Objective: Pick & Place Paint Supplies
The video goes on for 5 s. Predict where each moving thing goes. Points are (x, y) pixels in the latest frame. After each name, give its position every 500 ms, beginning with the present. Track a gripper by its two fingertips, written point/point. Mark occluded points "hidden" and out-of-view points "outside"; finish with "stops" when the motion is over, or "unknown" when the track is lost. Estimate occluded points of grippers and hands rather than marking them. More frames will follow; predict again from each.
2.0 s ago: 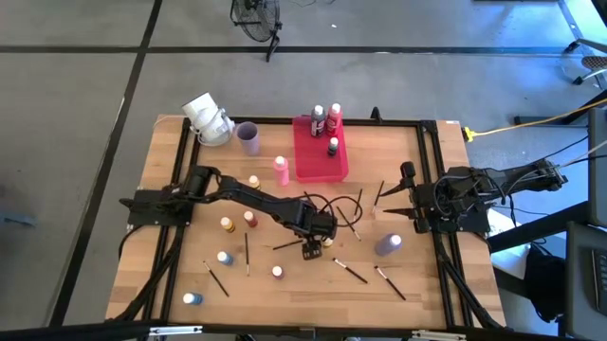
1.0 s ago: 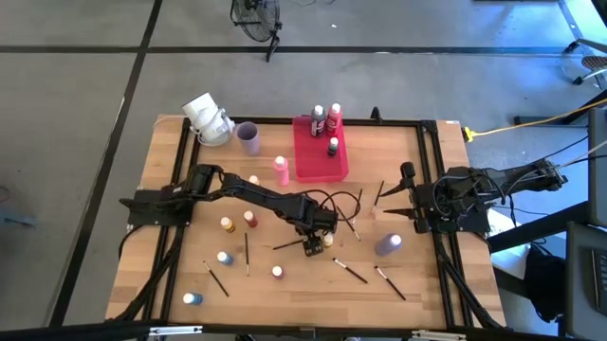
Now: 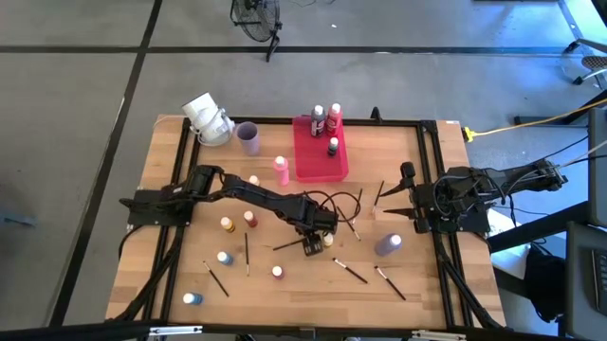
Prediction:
robot's left gripper: (307, 228)/(311, 240) (307, 229)/(310, 238) (308, 231)/(309, 236) (309, 234)/(309, 235) (309, 234)/(309, 234) (307, 234)/(307, 234) (307, 235)/(307, 235) (308, 234)/(308, 234) (310, 233)/(310, 233) (323, 221)/(323, 221) (327, 199)/(327, 199)

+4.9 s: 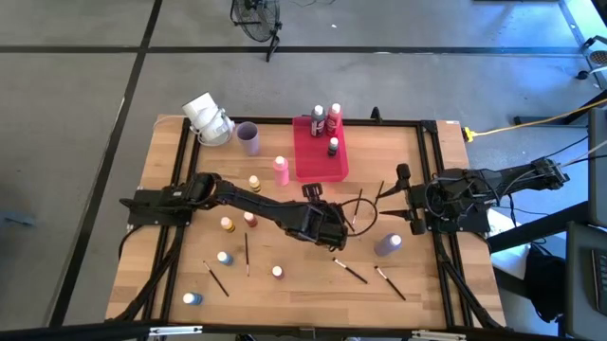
robot's left gripper: (326, 205)/(326, 205) (325, 177)/(325, 177) (307, 149)/(307, 149) (265, 112)/(265, 112) (243, 113)/(243, 113) (233, 107)/(233, 107) (239, 102)/(239, 102) (251, 110)/(251, 110) (252, 112)/(252, 112) (250, 112)/(255, 115) (249, 113)/(260, 121)
robot's right gripper: (379, 213)/(375, 199) (379, 214)/(375, 200) (373, 217)/(370, 203) (373, 218)/(369, 204) (372, 219)/(368, 205) (368, 220)/(364, 206) (361, 221)/(358, 207) (357, 217)/(354, 203) stops

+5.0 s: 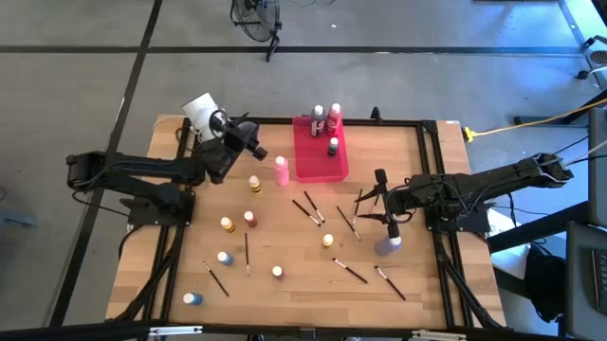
pink paint bottle: (282, 170) (282, 170) (282, 170) (282, 170) (282, 170) (282, 169) (284, 168) (284, 158) (284, 148) (288, 138) (294, 128)
robot's left gripper: (249, 113)/(260, 121) (273, 149)/(279, 165) (271, 148)/(277, 160) (277, 152)/(282, 164) (281, 152)/(285, 164) (281, 150)/(285, 161) (285, 151)/(289, 162) (286, 152)/(288, 158) (285, 136)/(288, 142) (287, 99)/(291, 105) (298, 99)/(303, 104)

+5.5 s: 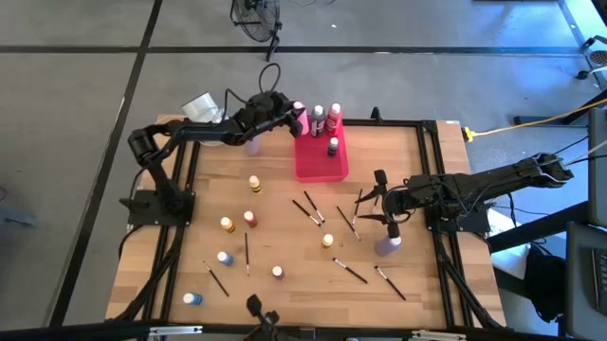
robot's left gripper: (301, 103)/(305, 107) (303, 108)/(307, 113) (307, 110)/(310, 115) (305, 109)/(310, 116) (306, 107)/(314, 118) (304, 98)/(313, 110) (300, 106)/(307, 120) (297, 150)/(302, 166) (296, 162)/(300, 179) stops
robot's right gripper: (357, 217)/(355, 203) (358, 217)/(355, 203) (358, 217)/(355, 203) (358, 217)/(355, 203) (358, 217)/(355, 203) (358, 217)/(355, 203) (357, 218)/(354, 204) (357, 215)/(355, 202) (367, 194)/(368, 180) (381, 187)/(381, 173) (379, 206)/(375, 194)

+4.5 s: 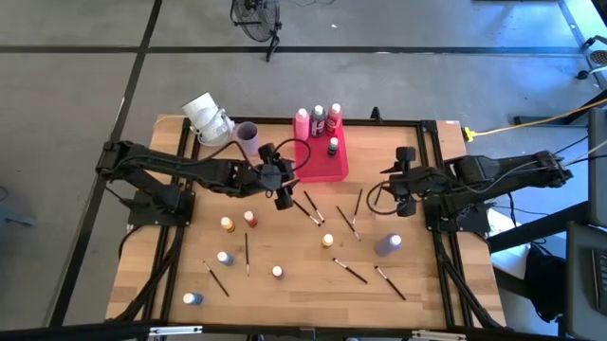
robot's left gripper: (295, 162)/(300, 178) (295, 165)/(301, 182) (293, 175)/(301, 190) stops
robot's right gripper: (381, 187)/(381, 173) (379, 206)/(375, 194) (381, 218)/(375, 207) (378, 208)/(372, 198) (385, 209)/(377, 200) (377, 212)/(370, 203) (377, 216)/(369, 208) stops

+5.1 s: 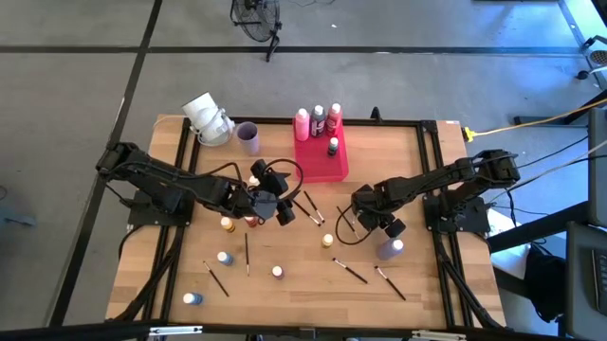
robot's left gripper: (291, 175)/(300, 190) (291, 175)/(300, 190) (292, 177)/(300, 192) (292, 177)/(300, 192) (291, 177)/(300, 192) (292, 178)/(300, 193) (293, 180)/(301, 196) (294, 183)/(302, 199) (293, 185)/(301, 200) (298, 180)/(304, 196) (320, 184)/(325, 202)
robot's right gripper: (377, 219)/(371, 212) (377, 218)/(372, 213) (376, 217)/(374, 214) (376, 216)/(375, 215) (370, 209)/(370, 209) (368, 205)/(368, 205) (365, 202)/(365, 202) (366, 196)/(366, 196) (368, 188)/(368, 188) (363, 188)/(363, 188) (354, 198)/(354, 198)

